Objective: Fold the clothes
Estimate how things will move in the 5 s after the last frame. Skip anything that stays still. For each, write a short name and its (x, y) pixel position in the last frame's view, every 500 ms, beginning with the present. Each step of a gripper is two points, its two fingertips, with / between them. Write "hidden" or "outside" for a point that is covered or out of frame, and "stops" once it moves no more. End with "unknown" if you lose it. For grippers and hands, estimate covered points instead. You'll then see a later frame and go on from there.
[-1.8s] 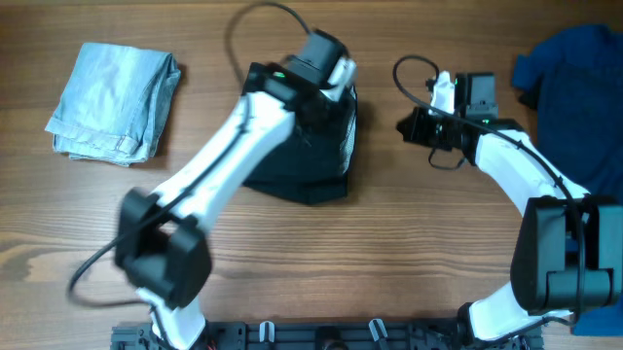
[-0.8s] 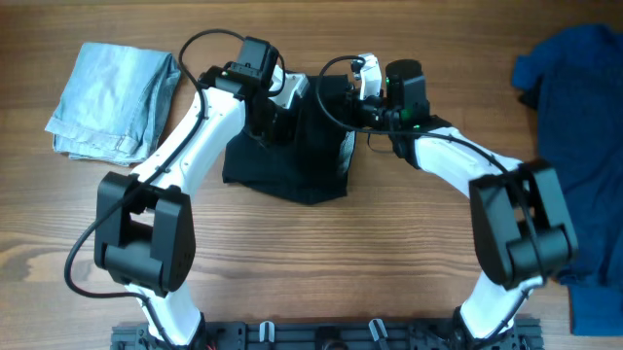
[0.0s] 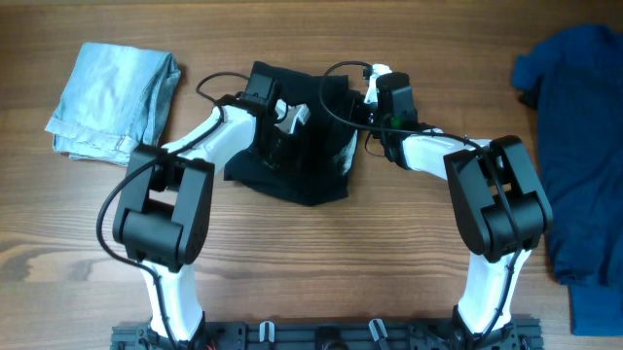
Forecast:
folded black shorts: (296, 134) (296, 134) (296, 134) (296, 135) (296, 135) (296, 135) (297, 133) (297, 130) (298, 127) (290, 116) (285, 110)
robot's left gripper: (314, 163)/(315, 163) (315, 156)/(317, 156) (342, 168)/(345, 168) (341, 188)/(341, 188) (334, 179)/(334, 179) (277, 131)/(293, 129) (258, 154)/(258, 154) (275, 178)/(275, 178) (235, 163)/(239, 161) (200, 110)/(206, 106) (238, 73)/(238, 73)
robot's right gripper: (345, 102)/(346, 102) (346, 100)/(346, 100) (346, 101)/(346, 101) (346, 101)/(346, 101) (369, 63)/(370, 63) (471, 87)/(512, 102) (483, 99)/(528, 118) stops

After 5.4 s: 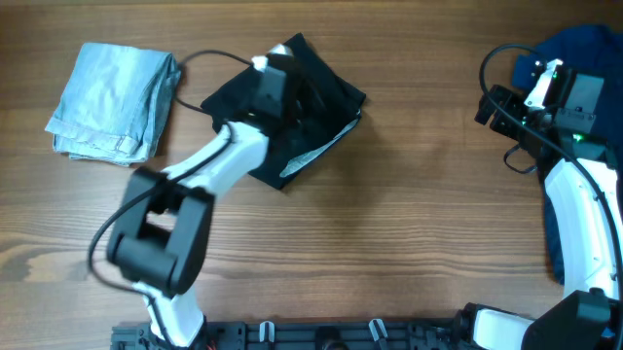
folded black shorts: (284, 110) (284, 111) (263, 139) (263, 138) (263, 138) (263, 139) (263, 140) (266, 141) (267, 121) (220, 69) (178, 66)
robot's left gripper: (315, 84)/(315, 84) (305, 137)/(305, 137) (232, 148)/(234, 148) (198, 140)/(241, 126) (189, 175)/(233, 158) (199, 187)/(239, 169) (204, 184)/(235, 170) (224, 173)/(226, 172) (220, 138)/(222, 138) (189, 70)/(193, 70) (144, 57)/(157, 60)

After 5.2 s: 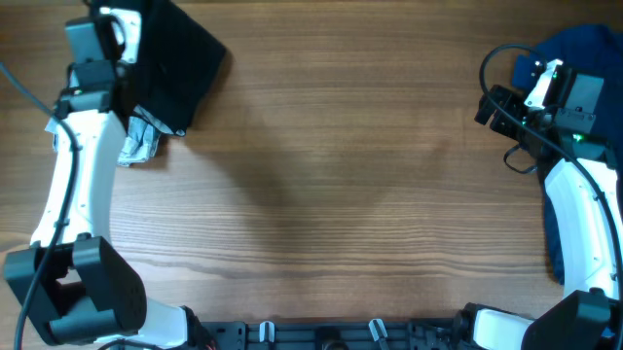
folded black shorts: (161, 65) (147, 78) (142, 84) stops
robot's left gripper: (111, 60)/(129, 63) (64, 63)/(81, 63) (85, 99)/(102, 94) (69, 102)/(81, 92) (76, 46)/(78, 44) (110, 84)/(113, 81) (108, 31)/(108, 31) (183, 58)/(183, 58) (194, 86)/(194, 86) (187, 82)/(187, 82) (157, 20)/(157, 19)

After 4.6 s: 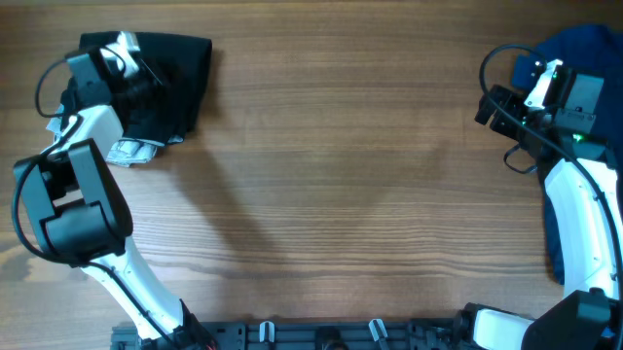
robot's left gripper: (183, 63)/(183, 63) (155, 23)/(156, 22) (176, 47)/(176, 47) (90, 50)/(90, 49) (93, 64)/(93, 64) outside (231, 50)/(239, 44) (222, 70)/(259, 46) stops
robot's right gripper: (484, 99)/(529, 118) (484, 99)/(529, 118) (484, 99)/(529, 118) (484, 99)/(529, 118) (484, 99)/(529, 118) (484, 99)/(529, 118) (484, 99)/(529, 118) (484, 99)/(529, 118) (484, 99)/(529, 118) (486, 93)/(533, 111) (498, 108)/(566, 109)

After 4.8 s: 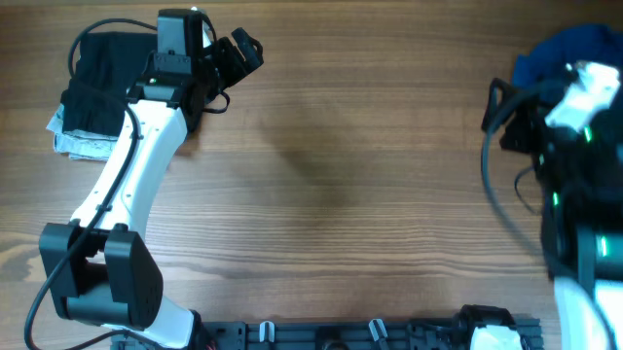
robot's left gripper: (222, 70)/(259, 46) (222, 70)/(259, 46) (222, 70)/(258, 46) (222, 70)/(259, 46) (222, 70)/(259, 46) (222, 70)/(259, 46) (222, 70)/(259, 46) (222, 70)/(259, 46) (202, 76)/(243, 50) (148, 128)/(195, 109) (172, 184)/(212, 168)
robot's right gripper: (495, 83)/(553, 94) (506, 179)/(577, 171) (466, 175)/(520, 169) (452, 173)/(500, 166) (443, 175)/(489, 171) (438, 179)/(481, 178) stops

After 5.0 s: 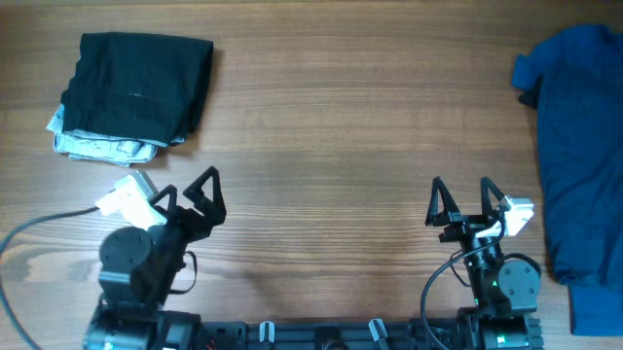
robot's left gripper: (172, 184)/(212, 168) (172, 184)/(209, 171) (165, 186)/(201, 172) (159, 186)/(196, 174) (161, 191)/(197, 177) (149, 194)/(184, 177) (147, 191)/(196, 181) stops

